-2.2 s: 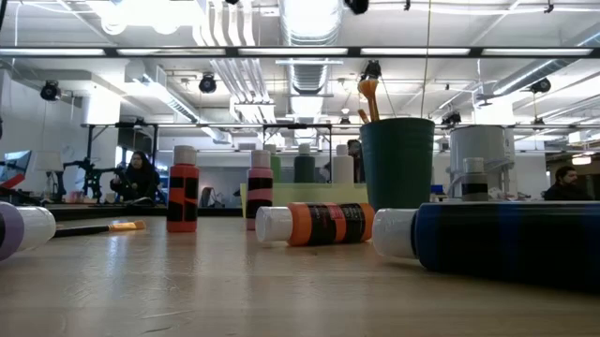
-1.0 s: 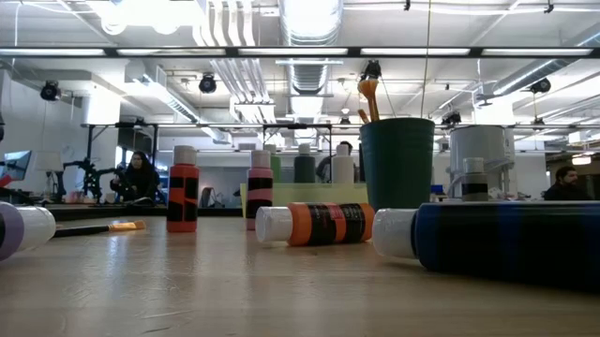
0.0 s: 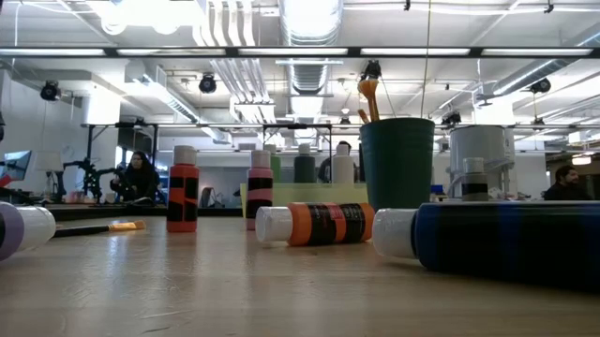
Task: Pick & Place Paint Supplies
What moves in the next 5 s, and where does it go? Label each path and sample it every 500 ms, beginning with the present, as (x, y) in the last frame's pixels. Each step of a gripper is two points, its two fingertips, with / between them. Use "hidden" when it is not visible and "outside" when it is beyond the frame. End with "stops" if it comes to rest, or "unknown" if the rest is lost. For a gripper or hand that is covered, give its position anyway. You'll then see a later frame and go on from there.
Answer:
yellow paint bottle with black tape: hidden hidden hidden hidden hidden (286, 52) (292, 105) (286, 161) (290, 177) hidden hidden
robot's left gripper: outside outside outside outside outside (289, 36)/(297, 32) (290, 87)/(300, 86) (287, 143)/(297, 143) (285, 156)/(296, 157) (287, 163)/(297, 164) (284, 168)/(295, 168)
robot's right gripper: outside outside outside outside outside outside outside (496, 3)/(496, 5) stops

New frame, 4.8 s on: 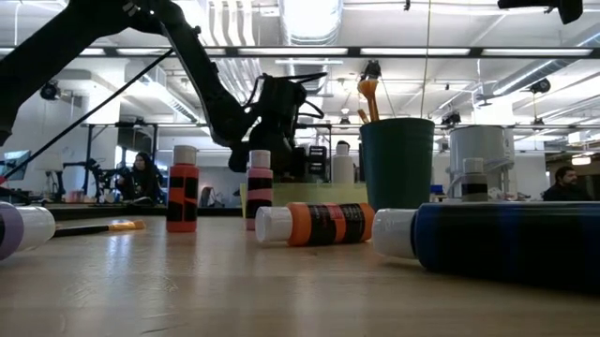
robot's left gripper: (282, 165)/(292, 166) (286, 168)/(297, 168) (283, 167)/(293, 168) (280, 168)/(290, 168) (286, 168)/(296, 168) (284, 168)/(295, 168) (280, 169)/(296, 168) (280, 169)/(296, 168) (284, 159)/(301, 159) (285, 49)/(297, 42) outside
robot's right gripper: (496, 6)/(496, 6) (497, 8)/(497, 9) (497, 8)/(497, 8) (497, 8)/(497, 8) (497, 8)/(497, 8) (497, 8)/(497, 8) (496, 7)/(497, 8) (496, 7)/(497, 8) (496, 7)/(496, 7) outside outside

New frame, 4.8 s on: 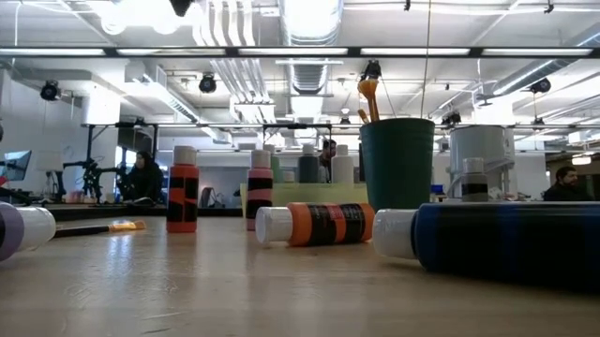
gray paint bottle with black tape: (474, 188) (474, 188) (474, 188) (474, 188) (474, 188) (474, 188) (474, 188) (474, 188) (474, 188) (475, 187) (451, 160)
robot's left gripper: outside outside (140, 6)/outside (135, 19)/(145, 15) stops
robot's right gripper: outside (476, 40)/(479, 42) (480, 64)/(496, 73) (473, 108)/(491, 117) (464, 129)/(483, 135) (458, 153)/(476, 156) (459, 164)/(477, 166) (464, 168)/(479, 169) (465, 170)/(479, 171) (467, 170)/(477, 171) (455, 149)/(464, 151)

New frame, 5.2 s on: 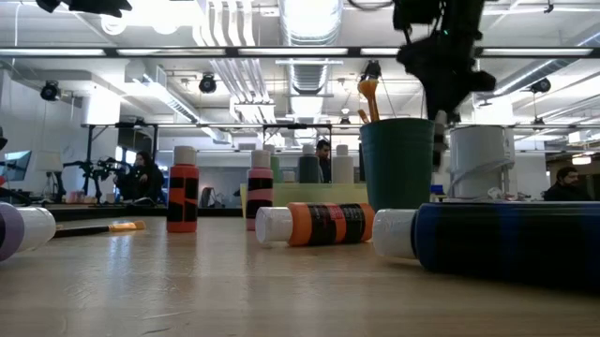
gray paint bottle with black tape: (435, 142) (352, 118) (339, 136) (327, 154) (324, 178) (327, 189) stops
robot's right gripper: (431, 122)/(439, 125) (354, 98)/(361, 101) (328, 135)/(333, 137) (322, 138)/(331, 139) (321, 163)/(331, 164) (323, 174)/(333, 175) (325, 179)/(334, 180) (321, 179)/(334, 180) (322, 169)/(330, 170) (313, 155)/(314, 155) (297, 105)/(298, 105)

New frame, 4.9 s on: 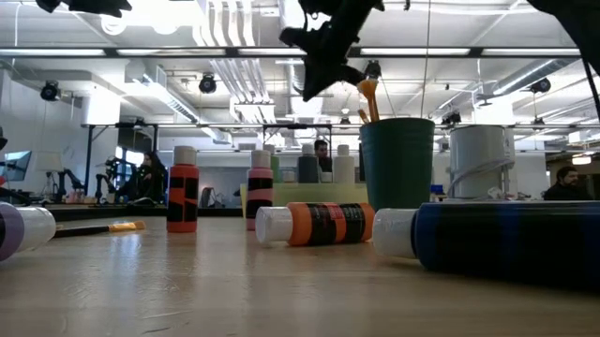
robot's right gripper: (305, 103)/(305, 103) (287, 165)/(287, 165) (280, 196)/(280, 196) (285, 191)/(285, 191) (285, 189)/(285, 189) (289, 179)/(289, 179) (289, 179)/(290, 179) (314, 87)/(314, 88) outside outside outside

